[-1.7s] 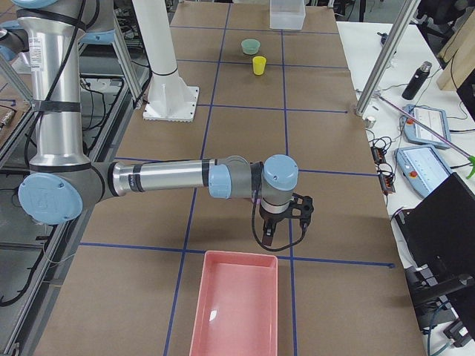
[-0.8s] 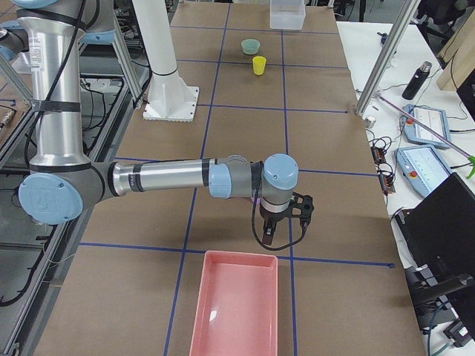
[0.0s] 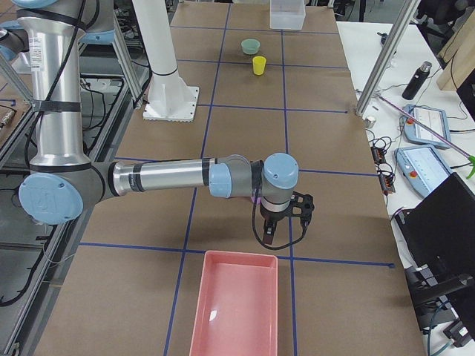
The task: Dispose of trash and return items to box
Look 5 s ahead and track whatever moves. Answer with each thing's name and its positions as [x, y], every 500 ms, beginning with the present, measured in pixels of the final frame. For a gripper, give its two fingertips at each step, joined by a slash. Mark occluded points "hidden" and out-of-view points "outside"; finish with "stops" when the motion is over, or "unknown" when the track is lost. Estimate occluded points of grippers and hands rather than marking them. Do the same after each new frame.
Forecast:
robot's left gripper: outside outside outside outside outside/[274, 2] [264, 18]/[266, 24] [254, 31]/[255, 37] [248, 29]/[248, 35] [251, 33]/[252, 39] stops
robot's right gripper: [272, 215]/[268, 240] [272, 215]/[268, 240] [275, 206]/[271, 231] [276, 206]/[273, 231] [277, 203]/[273, 228] [278, 197]/[273, 222] stops

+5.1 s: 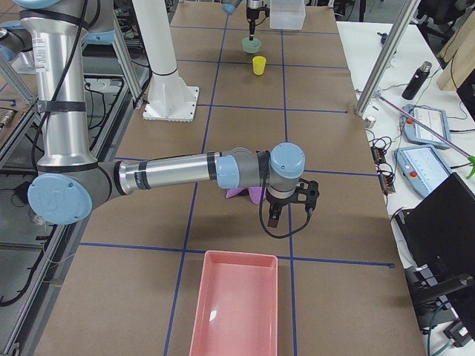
pale green bowl: [252, 44] [265, 26] [282, 7] [286, 2] [286, 1] [286, 1] [287, 7] [287, 13] hidden hidden hidden
robot's left gripper: [250, 35]/[250, 36] [261, 19]/[261, 19] outside outside outside outside outside [280, 3]/[280, 3] [278, 3]/[278, 3] outside/[283, 1] outside

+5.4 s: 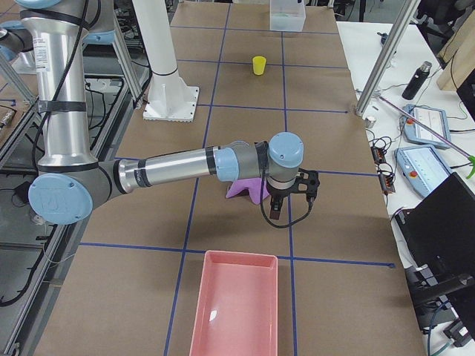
purple cloth: [250, 187] [250, 187] [250, 187] [250, 187] [251, 187] [251, 188] [251, 188] [251, 188] [252, 185] [257, 179] [261, 172]
robot's left gripper: outside [281, 27]/[289, 32] [280, 30]/[288, 35] [280, 29]/[288, 34] [280, 30]/[287, 35] [276, 35]/[282, 41] [274, 36]/[280, 42] [274, 36]/[280, 42] [274, 36]/[280, 42] [274, 36]/[280, 42] [270, 39]/[276, 45]
robot's right gripper: [278, 190]/[275, 214] [267, 171]/[267, 193] [254, 159]/[256, 178] [248, 169]/[250, 186] [250, 178]/[252, 190] [263, 179]/[263, 179] [262, 176]/[263, 179] [257, 172]/[258, 189] [253, 178]/[254, 189] [254, 180]/[254, 180] [260, 163]/[260, 164]

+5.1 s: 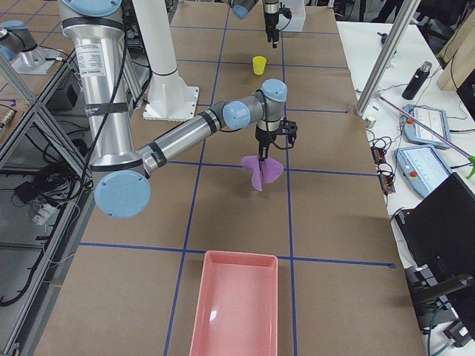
yellow cup: [259, 65] [259, 65] [259, 65] [259, 65] [260, 68] [264, 56] [279, 34] [294, 12] hidden hidden hidden
purple cloth: [262, 171] [266, 170] [270, 169] [273, 168] [275, 170] [274, 187] [262, 235] [250, 286] [244, 296] [239, 303] [239, 303]
robot's left gripper: [269, 40]/[274, 47] [261, 45]/[264, 51] [257, 48]/[260, 55] [256, 54]/[258, 58] [258, 62]/[258, 63] [262, 51]/[262, 51] [279, 30]/[279, 30] [292, 4]/[292, 4] outside outside outside
robot's right gripper: [261, 161]/[261, 161] [267, 157]/[267, 157] [269, 157]/[269, 158] [271, 158]/[271, 158] [273, 159]/[273, 159] [272, 175]/[272, 175] [265, 233]/[265, 233] [249, 276]/[249, 277] [249, 267]/[249, 287] [269, 214]/[269, 241] [276, 176]/[274, 200]

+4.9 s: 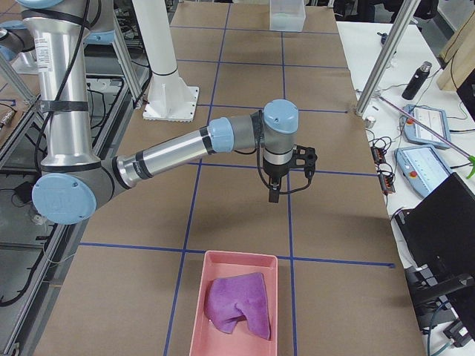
yellow cup: hidden hidden [286, 3] [284, 4] [281, 6] [279, 8] stops
robot's right gripper: [275, 178]/[274, 202] [277, 167]/[276, 190] [277, 166]/[276, 189] [277, 165]/[276, 188] [277, 165]/[275, 188] [276, 166]/[275, 188] [275, 167]/[274, 189] [269, 176]/[267, 199] [258, 197]/[254, 220] [250, 210]/[244, 234] [249, 226]/[243, 251]

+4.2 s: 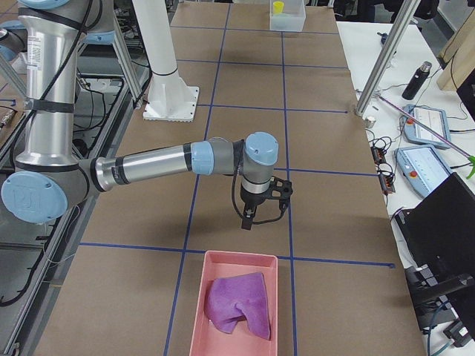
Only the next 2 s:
robot's right gripper: [253, 204]/[248, 227] [249, 217]/[243, 241] [251, 228]/[244, 253] [254, 221]/[247, 247] [255, 221]/[247, 246]

